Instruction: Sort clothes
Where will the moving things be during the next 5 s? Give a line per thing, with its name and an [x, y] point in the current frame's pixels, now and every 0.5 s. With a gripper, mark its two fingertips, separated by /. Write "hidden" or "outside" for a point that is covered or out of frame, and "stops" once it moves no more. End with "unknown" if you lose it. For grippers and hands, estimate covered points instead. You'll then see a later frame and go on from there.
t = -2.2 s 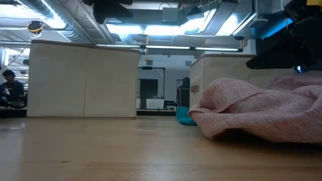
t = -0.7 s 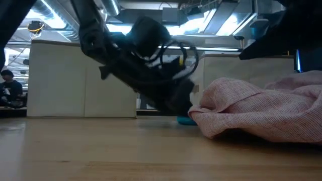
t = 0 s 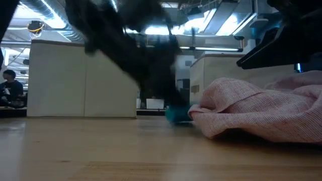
teal sock: [184, 114] [199, 50] [203, 34] [205, 20] [211, 12] [223, 21] [231, 40] [233, 44] hidden hidden hidden
robot's left gripper: [185, 112]/[186, 113] [185, 21]/[185, 21] [189, 9]/[189, 7] [168, 16]/[170, 6] [137, 29]/[137, 21] [124, 59]/[124, 53] [121, 64]/[122, 59] [121, 64]/[122, 59] [121, 64]/[121, 58] [122, 60]/[122, 54] [122, 60]/[122, 54]
robot's right gripper: [243, 65]/[239, 64] [215, 39]/[208, 42] [195, 33]/[194, 35] [191, 27]/[191, 28] outside [223, 22]/[223, 22] [230, 41]/[234, 39] [233, 33]/[243, 31] [240, 39]/[250, 42] [255, 31]/[252, 44] [280, 84]/[261, 88]

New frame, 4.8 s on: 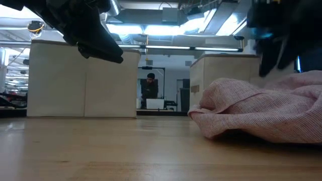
pink woven cloth: [266, 109] [258, 109] [251, 109] [242, 99] [227, 51] [220, 19] [229, 53] hidden hidden hidden hidden
robot's left gripper: [122, 60]/[122, 54] [122, 60]/[122, 54] [122, 60]/[122, 55] [122, 60]/[122, 54] [124, 57]/[124, 51] [125, 56]/[125, 49] [125, 56]/[125, 49] [125, 55]/[125, 49] [125, 55]/[125, 48] [123, 38]/[121, 32] [104, 14]/[101, 9]
robot's right gripper: [277, 62]/[261, 71] [286, 133]/[263, 125] [264, 140]/[261, 138] [238, 86]/[237, 85] [210, 2]/[210, 2] outside [231, 48]/[232, 47] [238, 88]/[240, 87] [235, 72]/[243, 70] [216, 23]/[220, 31] [222, 3]/[221, 6]

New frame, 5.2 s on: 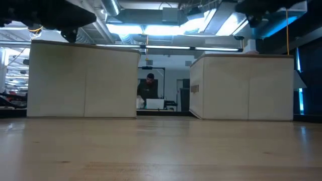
robot's left gripper: [96, 18]/[96, 16] [87, 24]/[86, 24] [82, 34]/[82, 34] [79, 38]/[79, 38] [73, 30]/[73, 30] [76, 36]/[75, 36] stops
robot's right gripper: [235, 4]/[235, 5] [257, 17]/[256, 18] [259, 34]/[259, 34] [258, 47]/[258, 47] [261, 51]/[261, 52] stops

